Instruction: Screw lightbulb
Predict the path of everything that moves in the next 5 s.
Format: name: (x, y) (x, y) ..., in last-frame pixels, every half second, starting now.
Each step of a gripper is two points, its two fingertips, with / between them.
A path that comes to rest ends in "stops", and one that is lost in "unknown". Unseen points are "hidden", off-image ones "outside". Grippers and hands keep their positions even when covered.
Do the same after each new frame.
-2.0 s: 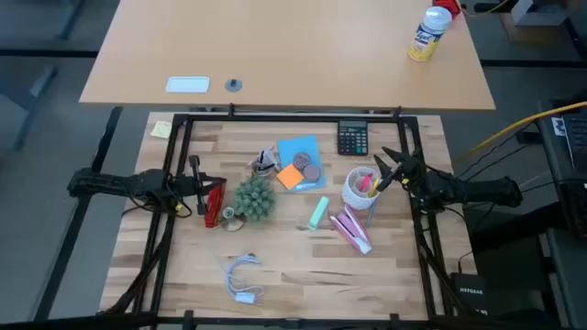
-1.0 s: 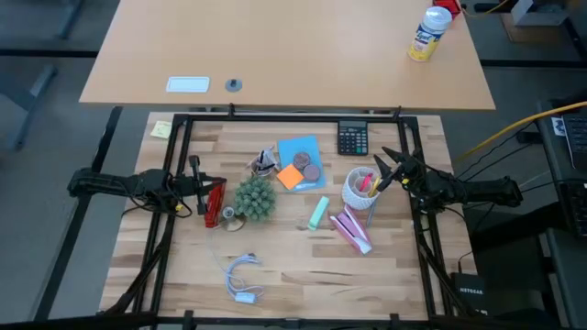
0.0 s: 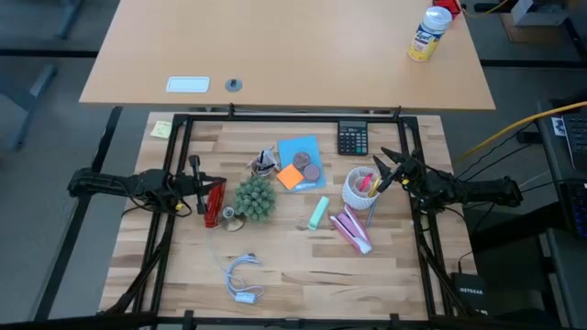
robot's left gripper: (227, 180)/(227, 180) (212, 156)/(212, 156) (209, 153)/(209, 153) (226, 169)/(226, 169) (245, 163)/(245, 166) (241, 191)/(242, 199) (229, 220)/(232, 226) (232, 222)/(235, 228) (229, 213)/(232, 218) stops
robot's right gripper: (373, 157)/(381, 149) (371, 159)/(378, 151) (364, 177)/(367, 166) (365, 176)/(368, 165) (366, 175)/(369, 164) (366, 178)/(368, 168) (366, 181)/(366, 171) stops

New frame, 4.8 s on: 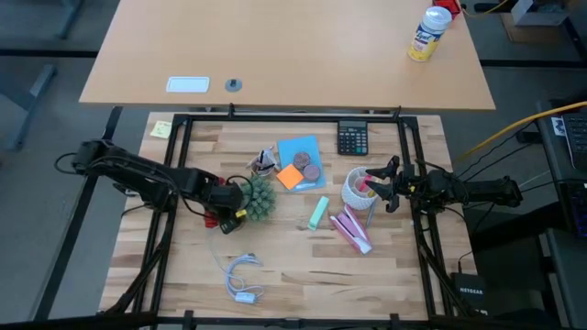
round metal lamp socket base: (231, 218) hidden hidden (288, 234) (286, 209) (282, 211) stops
green potted succulent: (254, 198) (255, 198) (256, 197) (257, 195) (254, 180) (251, 177) (250, 178) (250, 178) (249, 182) stops
small wire holder with stationery: (263, 166) (263, 166) (263, 166) (263, 166) (259, 158) stops
coiled white power cord with switch: (242, 278) (243, 279) (247, 286) (260, 296) (268, 282) (270, 277) stops
robot's left gripper: (230, 211)/(233, 217) (236, 222)/(238, 225) (248, 239)/(248, 240) (283, 233)/(284, 234) (281, 204)/(282, 205) (277, 209)/(278, 211) (285, 212)/(288, 217) (299, 198)/(303, 203) (285, 171)/(287, 177) (266, 168)/(269, 173) (256, 174)/(259, 179)
robot's right gripper: (365, 182)/(366, 172) (365, 182)/(366, 172) (365, 182)/(366, 172) (365, 182)/(366, 172) (365, 182)/(366, 172) (364, 183)/(365, 173) (364, 183)/(365, 174) (378, 172)/(377, 162) (386, 152)/(385, 142) (330, 125)/(339, 118) (294, 125)/(301, 121)

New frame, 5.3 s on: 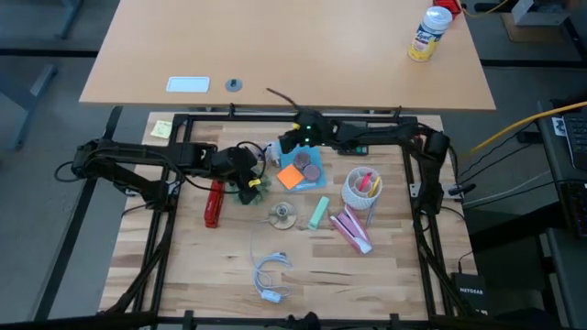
white lightbulb: (273, 153) (273, 153) (272, 153) (270, 152) (267, 152) (263, 153) stops
robot's right gripper: (279, 137)/(286, 134) (277, 146)/(284, 143) (273, 156)/(280, 153) (282, 157)/(290, 153) (272, 154)/(280, 151) (254, 164)/(261, 158) (262, 156)/(270, 151) (266, 162)/(274, 157) (266, 162)/(274, 157) (268, 160)/(270, 158) (267, 163)/(268, 162)

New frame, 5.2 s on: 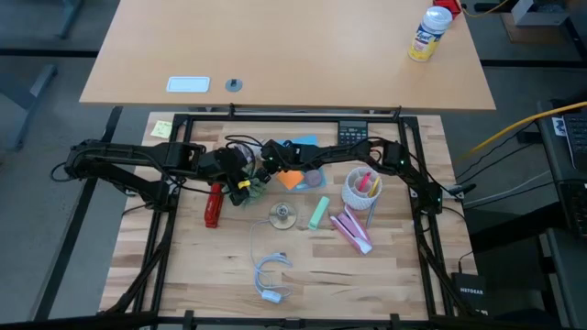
white lightbulb: (259, 154) (259, 154) (258, 151) (258, 148) (258, 148) (258, 142) (257, 141) (256, 139) stops
robot's left gripper: (248, 175)/(251, 181) (248, 175)/(251, 181) (248, 176)/(251, 181) (248, 176)/(251, 181) (248, 176)/(251, 181) (248, 181)/(251, 187) (247, 176)/(250, 182) (253, 132)/(258, 136) (267, 109)/(272, 112) (248, 125)/(253, 127) (246, 127)/(254, 131)
robot's right gripper: (264, 164)/(267, 161) (258, 161)/(265, 155) (258, 158)/(265, 153) (259, 160)/(267, 154) (263, 160)/(265, 158) (271, 169)/(272, 168) (270, 160)/(271, 160) (276, 133)/(276, 133) (322, 101)/(322, 101) (345, 110)/(346, 109) (340, 111)/(341, 110)

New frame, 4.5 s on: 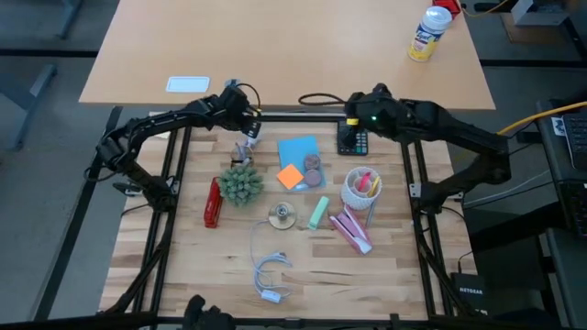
white lightbulb: (254, 137) (254, 137) (254, 137) (254, 137) hidden hidden hidden (259, 108) (257, 121) (259, 148) (268, 173)
robot's left gripper: (248, 125)/(253, 127) (246, 127)/(254, 131) (249, 141)/(258, 146) (252, 144)/(261, 149) (253, 140)/(261, 144) (256, 141)/(261, 144) (258, 125)/(264, 126) (259, 118)/(264, 120) (255, 125)/(259, 129) (259, 155)/(264, 160) (269, 177)/(273, 183)
robot's right gripper: (345, 110)/(346, 109) (340, 111)/(341, 110) (340, 110)/(340, 110) (340, 111)/(340, 110) (341, 112)/(341, 111) (341, 112)/(341, 111) (349, 105)/(350, 104) (359, 101)/(360, 100) (371, 99)/(371, 99) (398, 106)/(398, 105) (364, 141)/(365, 140)

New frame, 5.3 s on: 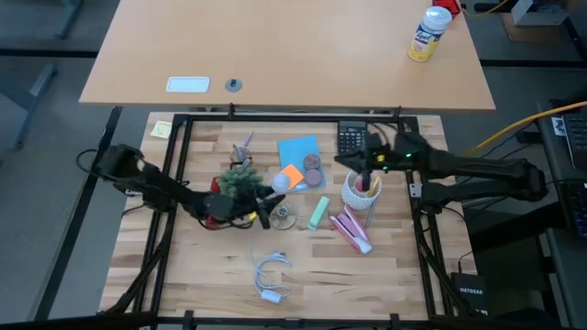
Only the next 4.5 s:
white lightbulb: (280, 186) (275, 201) (279, 205) stops
robot's left gripper: (281, 189)/(285, 196) (277, 203)/(281, 210) (279, 207)/(284, 213) (280, 200)/(286, 206) (281, 204)/(286, 210) stops
robot's right gripper: (335, 158)/(335, 157) (307, 183)/(307, 183) (298, 194)/(298, 193) (297, 195)/(297, 194) (296, 190)/(297, 189) (283, 191)/(283, 190) (278, 197)/(278, 196) (279, 204)/(279, 203) (275, 212)/(275, 212) (279, 215)/(279, 214)

